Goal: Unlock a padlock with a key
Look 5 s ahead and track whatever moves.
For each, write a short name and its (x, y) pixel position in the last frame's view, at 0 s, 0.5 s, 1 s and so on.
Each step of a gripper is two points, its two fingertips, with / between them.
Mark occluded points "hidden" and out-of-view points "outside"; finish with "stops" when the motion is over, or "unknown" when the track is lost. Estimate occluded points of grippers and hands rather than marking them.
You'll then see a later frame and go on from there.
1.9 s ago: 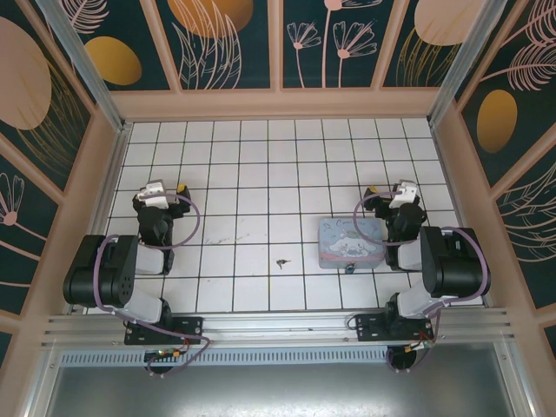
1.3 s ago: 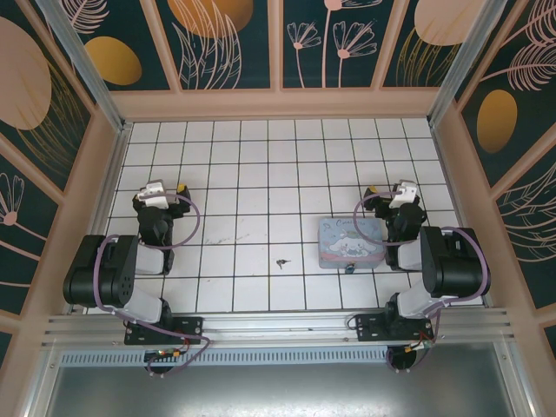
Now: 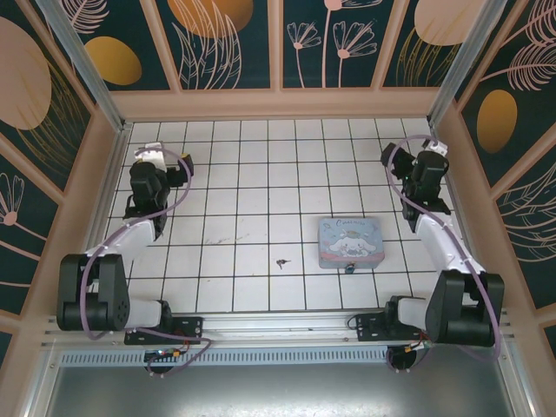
blue cartoon tin box: (351, 242) (351, 242) (351, 242) (348, 242) (339, 236) (321, 223) (298, 210) (290, 206) stops
small blue padlock: (349, 268) (349, 268) (349, 268) (346, 268) (336, 261) (318, 247) (295, 234) (288, 229) stops
robot's left gripper: (151, 156)/(182, 151) (186, 149)/(212, 141) (251, 180)/(273, 176) (293, 225)/(316, 223) (310, 229)/(329, 228) (298, 215)/(319, 213) (269, 208)/(291, 202) (262, 204)/(286, 199) (248, 180)/(275, 174) (222, 173)/(251, 165) (213, 182)/(242, 171)
robot's right gripper: (393, 147)/(421, 160) (383, 192)/(404, 210) (377, 219)/(394, 236) (370, 232)/(383, 245) (361, 237)/(367, 243) (347, 218)/(353, 224) (316, 202)/(324, 207) (305, 200)/(318, 209) (307, 194)/(327, 207) (284, 235)/(304, 238) (265, 261)/(286, 261)

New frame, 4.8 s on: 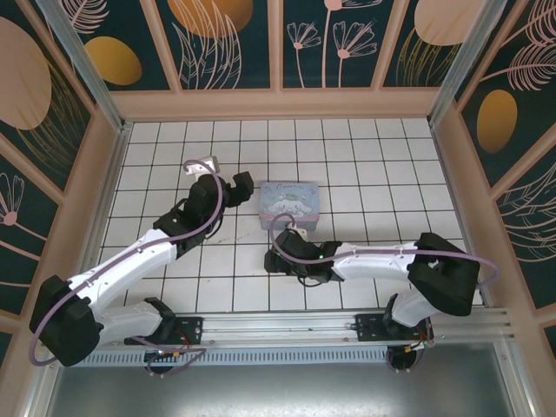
robot's left gripper: (215, 181)/(244, 170) (208, 182)/(236, 171) (200, 186)/(227, 173) (199, 187)/(226, 173) (210, 191)/(235, 177) (218, 194)/(241, 180) stops
robot's right gripper: (268, 261)/(290, 261) (261, 265)/(282, 265) (261, 267)/(282, 268) (242, 262)/(262, 261) (261, 251)/(278, 247) (266, 258)/(279, 249) (269, 262)/(280, 253) stops

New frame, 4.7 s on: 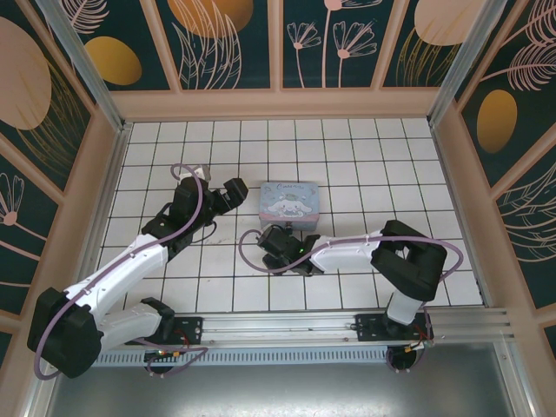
robot's left gripper: (219, 194)/(242, 180) (220, 193)/(242, 179) (221, 193)/(242, 179) (222, 197)/(244, 183) (225, 202)/(246, 189) (227, 209)/(248, 195) stops
robot's right gripper: (269, 260)/(276, 254) (270, 260)/(276, 255) (272, 261)/(276, 256) (272, 258)/(272, 258) (280, 257)/(281, 257) (281, 253)/(281, 253) (270, 263)/(282, 256) (277, 254)/(291, 251) (269, 256)/(281, 255) (273, 257)/(282, 256) (272, 258)/(282, 257)

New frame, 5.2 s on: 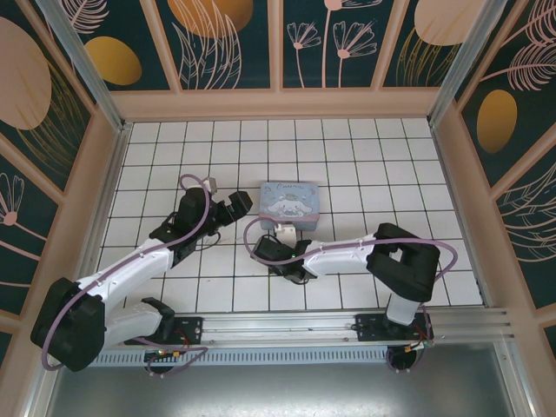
small metal keys on a ring: hidden hidden hidden hidden hidden (274, 198) (265, 196) (258, 197) (263, 198) stops
robot's left gripper: (228, 207)/(248, 194) (227, 207)/(248, 193) (230, 208)/(249, 194) (246, 212)/(258, 196) (264, 207)/(266, 187) (270, 200)/(265, 181) (269, 199)/(262, 180) (267, 198)/(260, 179) (264, 196)/(258, 180) (263, 195)/(258, 182) (262, 195)/(258, 186)
robot's right gripper: (276, 258)/(280, 257) (279, 260)/(279, 260) (282, 250)/(283, 250) (295, 224)/(295, 224) (290, 203)/(291, 203) (283, 191)/(283, 191) (268, 187)/(268, 187) (259, 188)/(259, 188) (268, 192)/(268, 192) stops

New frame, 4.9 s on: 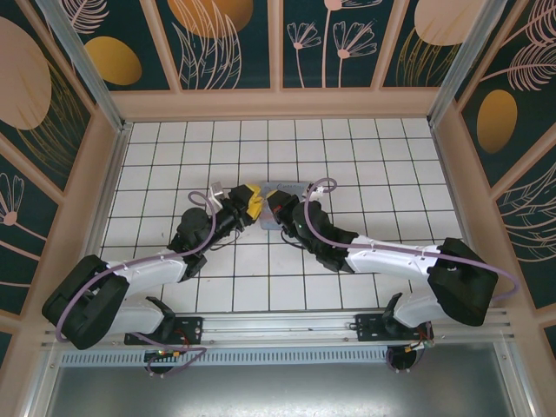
small metal keys on a ring: (264, 198) (264, 198) (263, 198) (263, 200) (262, 201) (263, 202) (264, 200) (266, 200) (271, 203) (276, 205) (276, 204)
robot's left gripper: (262, 195)/(258, 185) (261, 195)/(259, 187) (260, 195)/(258, 190) (259, 194)/(258, 191) (258, 194)/(258, 194) (259, 196)/(259, 195) (266, 188)/(267, 187) (267, 196)/(268, 197) (275, 198)/(276, 198) stops
robot's right gripper: (269, 193)/(269, 193) (269, 193)/(269, 193) (269, 193)/(269, 193) (268, 194)/(268, 194) (268, 195)/(268, 195) (283, 200)/(287, 205) (297, 207)/(306, 211) (280, 208)/(289, 208) (274, 202)/(281, 201) (277, 208)/(281, 207) (278, 209)/(283, 209)

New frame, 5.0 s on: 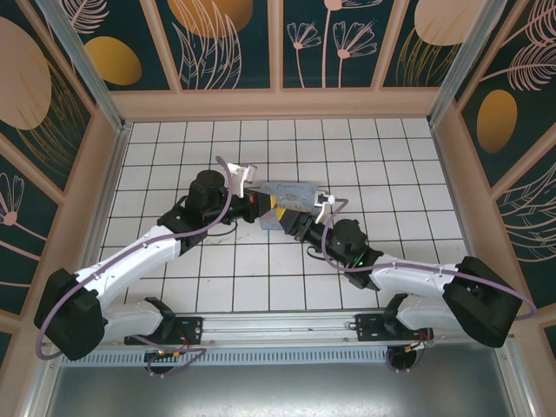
robot's left gripper: (276, 195)/(276, 195) (276, 194)/(276, 194) (264, 190)/(282, 189) (266, 187)/(273, 185) (270, 188)/(275, 186) (273, 188)/(275, 187) (274, 188)/(274, 188) (274, 188)/(274, 188) (274, 188)/(274, 188) (272, 187)/(272, 186) (263, 189)/(276, 181)

